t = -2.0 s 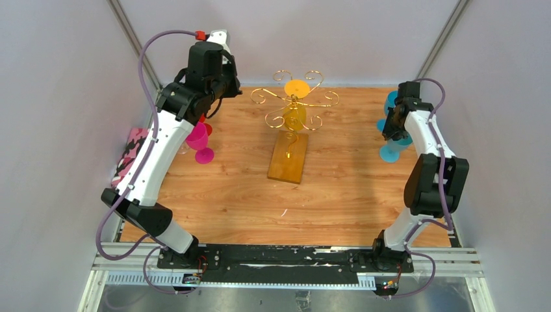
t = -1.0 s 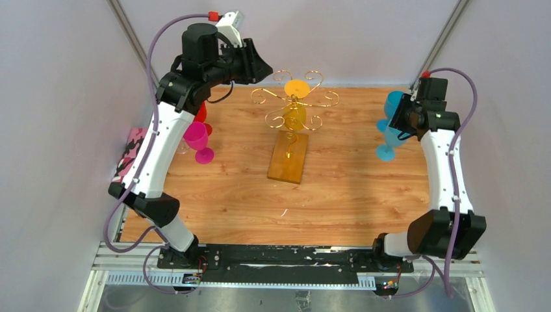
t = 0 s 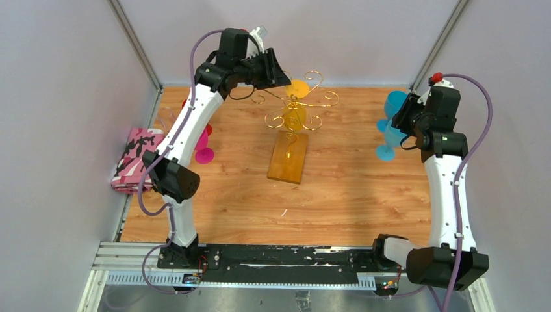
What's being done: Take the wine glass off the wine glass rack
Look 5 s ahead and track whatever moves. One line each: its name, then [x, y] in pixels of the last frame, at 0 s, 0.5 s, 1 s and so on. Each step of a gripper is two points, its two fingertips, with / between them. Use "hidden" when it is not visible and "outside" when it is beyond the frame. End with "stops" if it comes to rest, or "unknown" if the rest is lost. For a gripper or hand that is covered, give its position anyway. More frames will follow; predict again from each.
yellow wine glass: [295, 107] [300, 107] [298, 105] [299, 100] [290, 92] [290, 83] [293, 72] [309, 39] [314, 45] [309, 83] [313, 94]
robot's left gripper: [283, 84]/[291, 82] [285, 88]/[292, 87] [286, 89]/[290, 88] [288, 87]/[289, 87] [288, 77]/[289, 77] [290, 70]/[291, 70] [290, 58]/[291, 58] [299, 32]/[299, 32] [291, 41]/[291, 41] [270, 89]/[269, 89] [266, 96]/[265, 96]
robot's right gripper: [395, 117]/[406, 122] [395, 116]/[407, 120] [394, 116]/[405, 120] [394, 116]/[405, 120] [393, 116]/[404, 120] [391, 116]/[402, 120] [389, 116]/[400, 120] [386, 117]/[397, 120] [368, 97]/[377, 97] [360, 72]/[358, 67] [343, 90]/[337, 82]

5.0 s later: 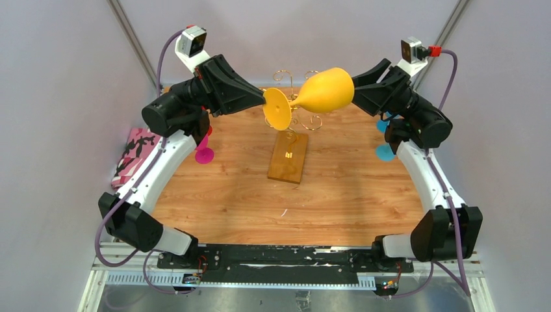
yellow wine glass: [313, 95] [303, 92] [301, 91] [305, 90] [311, 83] [319, 86] [344, 92] [373, 111] [377, 146] [357, 152] [353, 151]
robot's left gripper: [266, 96]/[265, 96] [259, 100]/[259, 101] [262, 98]/[262, 99] [266, 96]/[265, 97] [265, 80]/[265, 81] [271, 75]/[270, 75] [277, 76]/[270, 82] [255, 51]/[255, 51] [212, 103]/[212, 103] [202, 104]/[202, 104] [198, 103]/[199, 103]
robot's right gripper: [343, 91]/[337, 83] [342, 94]/[340, 86] [345, 94]/[341, 84] [339, 87]/[333, 78] [332, 86]/[329, 83] [335, 96]/[335, 96] [336, 101]/[336, 101] [380, 111]/[380, 111] [373, 151]/[373, 151] [347, 151]/[347, 151] [345, 148]/[345, 148]

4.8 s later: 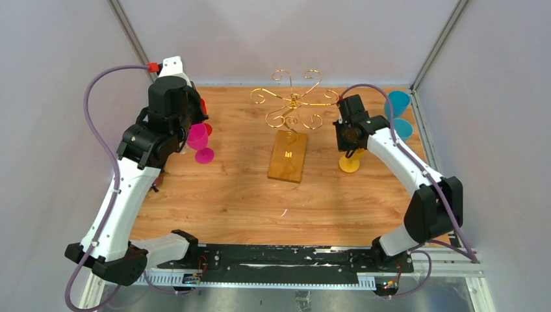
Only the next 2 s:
robot's left gripper: [198, 103]/[199, 103] [198, 103]/[198, 103] [199, 103]/[199, 103] [196, 104]/[200, 103] [187, 104]/[194, 103]
robot's right gripper: [344, 148]/[344, 148] [344, 149]/[344, 149] [336, 149]/[355, 148] [351, 123]/[381, 123] [379, 119]/[413, 122]

